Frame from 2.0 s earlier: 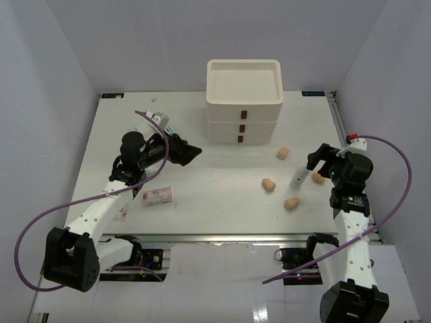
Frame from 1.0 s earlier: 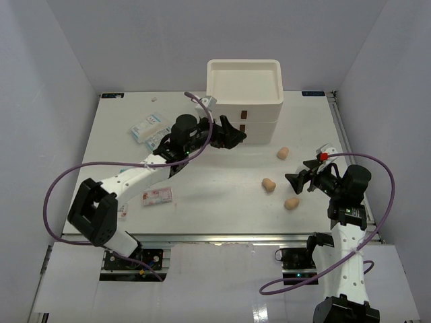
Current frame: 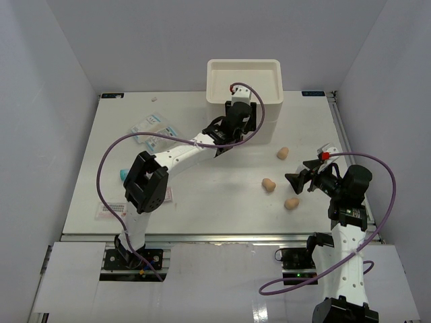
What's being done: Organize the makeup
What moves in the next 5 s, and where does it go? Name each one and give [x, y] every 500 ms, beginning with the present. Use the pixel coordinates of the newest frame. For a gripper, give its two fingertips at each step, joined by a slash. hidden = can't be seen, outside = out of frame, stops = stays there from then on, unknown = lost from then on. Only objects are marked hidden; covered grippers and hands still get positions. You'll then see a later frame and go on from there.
cream top drawer: [244, 111] [244, 112] [244, 117] [244, 125] stops
robot's left gripper: [238, 116]/[252, 117] [244, 117]/[244, 117] [245, 128]/[246, 129] [245, 146]/[246, 146] [235, 143]/[254, 147] [210, 157]/[227, 169] [194, 162]/[212, 177] stops
robot's right gripper: [286, 173]/[303, 162] [285, 174]/[303, 162] [285, 174]/[302, 162] [284, 175]/[301, 162] [281, 183]/[295, 166] [290, 181]/[306, 162] [287, 185]/[301, 164] [291, 203]/[294, 178] [294, 217]/[291, 196] [291, 209]/[290, 193] [287, 208]/[286, 203]

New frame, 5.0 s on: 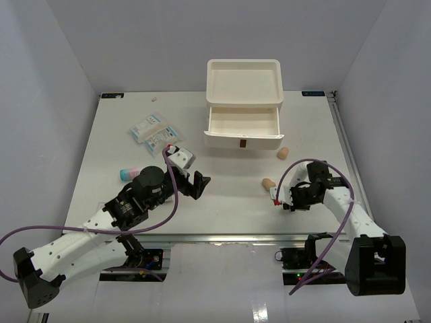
beige egg-shaped makeup sponge: hidden [279, 160] [266, 120] [255, 125] [243, 133] stops
beige gourd-shaped makeup sponge: [269, 184] [269, 184] [269, 184] [269, 184] [269, 184] hidden hidden hidden hidden [231, 117] [229, 128]
robot's left gripper: [192, 163]/[210, 177] [194, 164]/[211, 179] [202, 170]/[218, 185] [230, 193]/[244, 203] [253, 198]/[264, 201] [260, 188]/[278, 187] [262, 185]/[273, 184] [264, 187]/[264, 187] [255, 184]/[255, 184] [230, 120]/[230, 120] [222, 124]/[233, 124]
robot's right gripper: [287, 207]/[286, 202] [277, 168]/[278, 164] [262, 118]/[264, 115] [263, 118]/[274, 106] [296, 146]/[309, 135] [303, 168]/[314, 161] [302, 168]/[313, 161] [302, 168]/[312, 161] [301, 169]/[312, 161] [299, 172]/[309, 163] [304, 170]/[316, 162]

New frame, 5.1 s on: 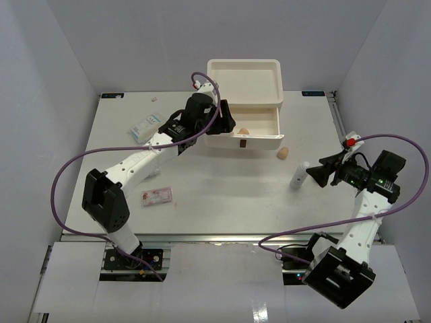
orange teardrop makeup sponge: hidden [319, 177] [319, 177] [319, 177] [325, 166] [306, 134] [273, 118] [257, 121] [253, 122] [255, 129] [258, 133]
robot's left gripper: [219, 123]/[234, 122] [181, 130]/[201, 136] [170, 138]/[191, 146] stops
robot's right gripper: [307, 169]/[319, 160] [317, 174]/[331, 171] [315, 175]/[329, 176] [315, 174]/[324, 174] [320, 171]/[321, 171] [315, 122]/[316, 121] [263, 120]/[265, 119] [256, 120]/[265, 111] [305, 107]/[316, 102] [295, 138]/[303, 141] [284, 147]/[292, 151]

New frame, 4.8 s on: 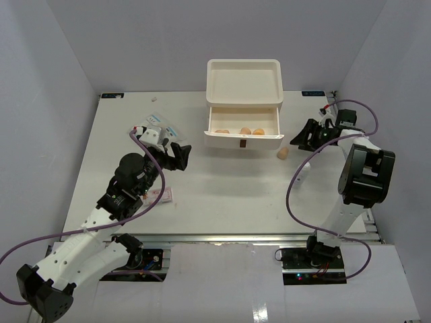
beige egg-shaped makeup sponge: [283, 153] [285, 154] [286, 155] [311, 126] [266, 117] [256, 125] [257, 114] [251, 120] [247, 124] stops
robot's left gripper: [169, 139]/[190, 145] [169, 139]/[191, 145] [169, 139]/[190, 145] [169, 139]/[190, 145] [173, 140]/[193, 148] [177, 142]/[197, 152] [180, 142]/[199, 152] [206, 109]/[220, 112] [213, 102]/[225, 101] [211, 97]/[224, 97] [229, 91]/[239, 99]
robot's right gripper: [290, 142]/[298, 147] [280, 148]/[288, 153] [284, 152]/[285, 153] [300, 133]/[301, 133] [281, 103]/[282, 102] [253, 126]/[257, 120] [253, 125]/[260, 113] [258, 170]/[258, 160] [258, 179]/[258, 172] [254, 178]/[253, 172] [250, 181]/[250, 173]

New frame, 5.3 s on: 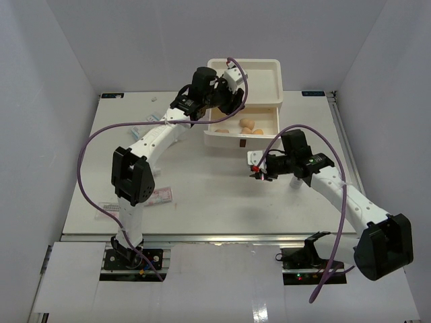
cream top drawer: [244, 127] [244, 127] [244, 120] [244, 114] stops
robot's left gripper: [237, 98]/[244, 107] [238, 100]/[241, 103] [239, 100]/[241, 104] [239, 100]/[241, 104] [239, 100]/[241, 103] [239, 98]/[241, 101] [239, 98]/[242, 100] [239, 97]/[242, 100] [228, 92]/[242, 99] [199, 112]/[217, 118] [220, 143]/[237, 145]
robot's right gripper: [249, 176]/[249, 167] [246, 165]/[245, 157] [244, 148]/[244, 142] [247, 118]/[249, 115] [250, 110]/[251, 107] [249, 122]/[250, 120] [247, 125]/[248, 124] [248, 116]/[248, 116] [263, 118]/[264, 115] [304, 142]/[308, 138] [304, 147]/[310, 143]

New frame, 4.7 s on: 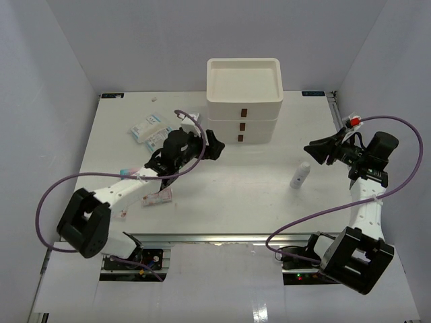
cream middle drawer: [242, 127] [242, 127] [242, 127] [242, 127] [244, 135] [244, 139] stops
robot's left gripper: [206, 140]/[224, 144] [228, 131]/[244, 132] [236, 127]/[248, 126] [242, 125]/[244, 125] [245, 147]/[248, 147] [240, 154]/[253, 156] [237, 152]/[255, 155] [202, 149]/[222, 154] [151, 150]/[174, 152] [98, 165]/[119, 157] [98, 165]/[120, 158]
robot's right gripper: [304, 146]/[310, 142] [305, 148]/[311, 144] [305, 149]/[311, 145] [306, 150]/[311, 146] [306, 152]/[311, 148] [305, 152]/[312, 147] [304, 154]/[311, 149] [290, 159]/[297, 150] [236, 174]/[235, 158] [178, 199]/[176, 181] [161, 208]/[160, 189]

